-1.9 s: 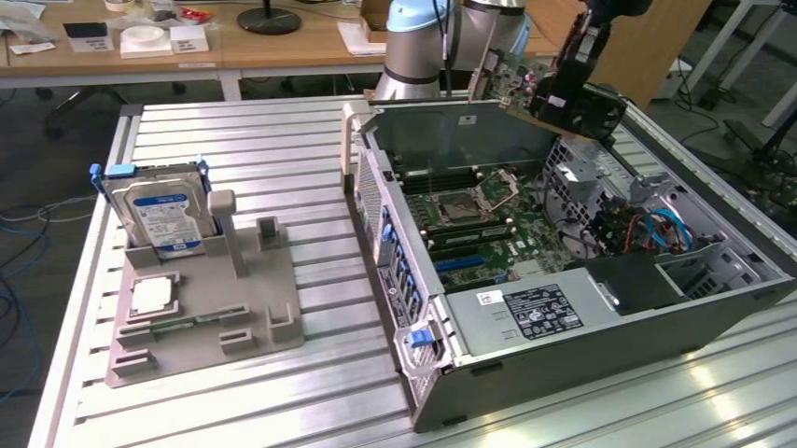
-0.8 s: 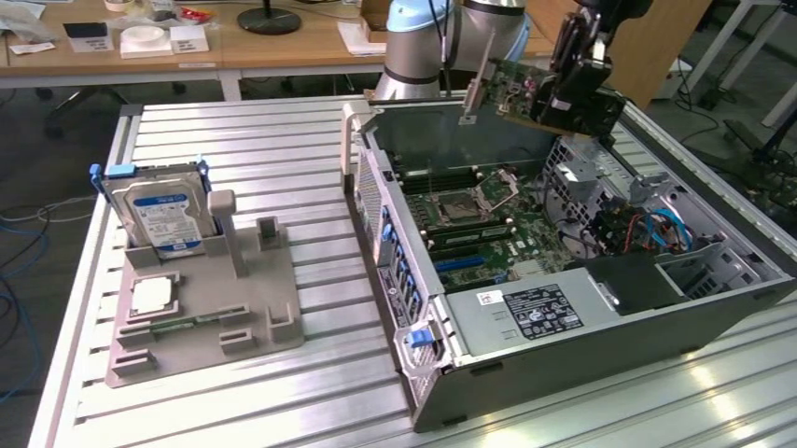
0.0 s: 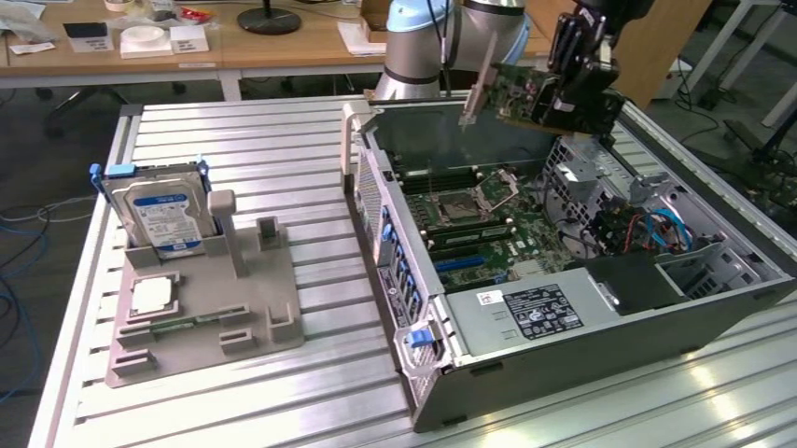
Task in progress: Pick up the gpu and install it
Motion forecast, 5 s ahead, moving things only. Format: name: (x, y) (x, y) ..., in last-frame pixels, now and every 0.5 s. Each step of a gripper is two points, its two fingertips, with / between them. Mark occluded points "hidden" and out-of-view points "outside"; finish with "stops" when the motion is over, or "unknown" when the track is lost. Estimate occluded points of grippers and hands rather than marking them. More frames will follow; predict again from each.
graphics card: (548, 101) (548, 103) (548, 105) (548, 106) (548, 108) (548, 112) (548, 116) (546, 120) (543, 124) (540, 128) (534, 133)
black robot gripper: (557, 117)/(558, 109) (554, 119)/(555, 112) (552, 122)/(552, 114) (549, 124)/(549, 116) (547, 127)/(547, 118) (545, 130)/(545, 122) (543, 134)/(543, 125) (541, 137)/(541, 129) (538, 141)/(538, 132) (535, 145)/(535, 137) (529, 151)/(529, 142)

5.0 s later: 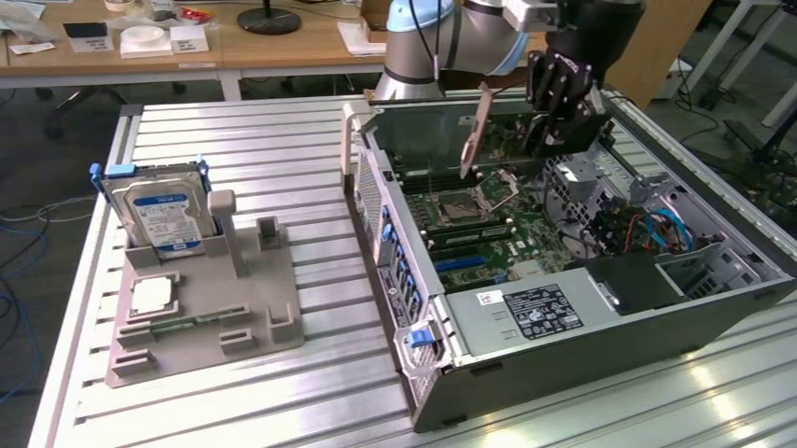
graphics card: (534, 133) (529, 138) (525, 141) (519, 144) (513, 150) (508, 155) (504, 160) (500, 165) (495, 170) (491, 175) (489, 179)
black robot gripper: (529, 151)/(529, 142) (524, 155)/(524, 146) (520, 158)/(520, 149) (514, 161)/(514, 153) (509, 166)/(509, 157) (504, 171)/(504, 162) (500, 175)/(500, 167) (497, 180)/(497, 171) (493, 184)/(493, 176) (489, 189)/(489, 180) (487, 193)/(487, 184)

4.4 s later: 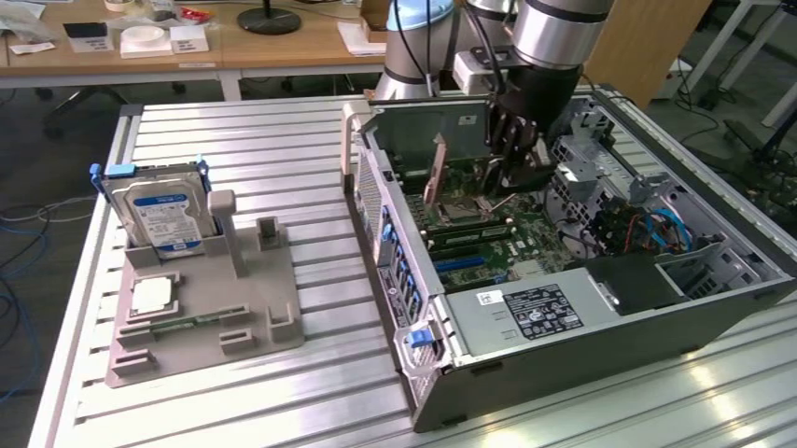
graphics card: (492, 174) (489, 178) (487, 183) (485, 187) (483, 191) (481, 195) (480, 199) (479, 203) (478, 207) (476, 210) (476, 214)
black robot gripper: (489, 188)/(489, 179) (487, 192)/(487, 183) (485, 196)/(485, 187) (483, 200)/(483, 192) (482, 204)/(482, 196) (481, 208)/(481, 200) (480, 212)/(480, 203) (479, 216)/(479, 207) (478, 220)/(478, 211) (476, 222)/(476, 214) (476, 228)/(476, 219)

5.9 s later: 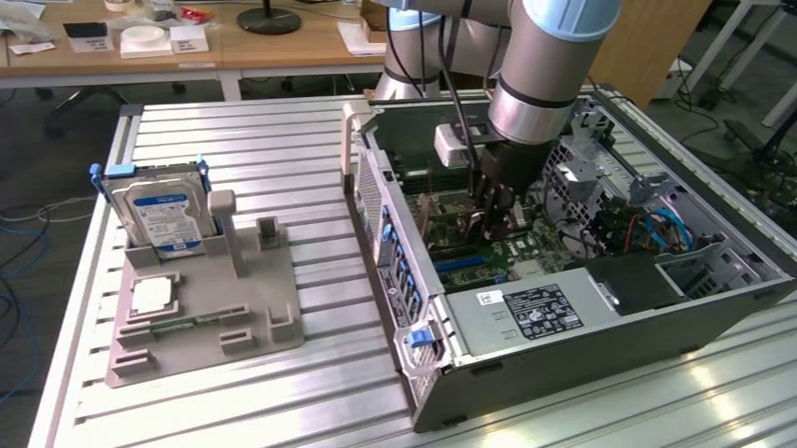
graphics card: (473, 221) (472, 223) (470, 225) (469, 227) (468, 229) (466, 231) (465, 232) (462, 234) stops
black robot gripper: (473, 235)/(473, 227) (472, 237)/(472, 228) (471, 239)/(471, 230) (470, 241)/(470, 232) (470, 243)/(470, 234) (469, 245)/(469, 236) (467, 246)/(467, 237) (464, 248)/(464, 239) stops

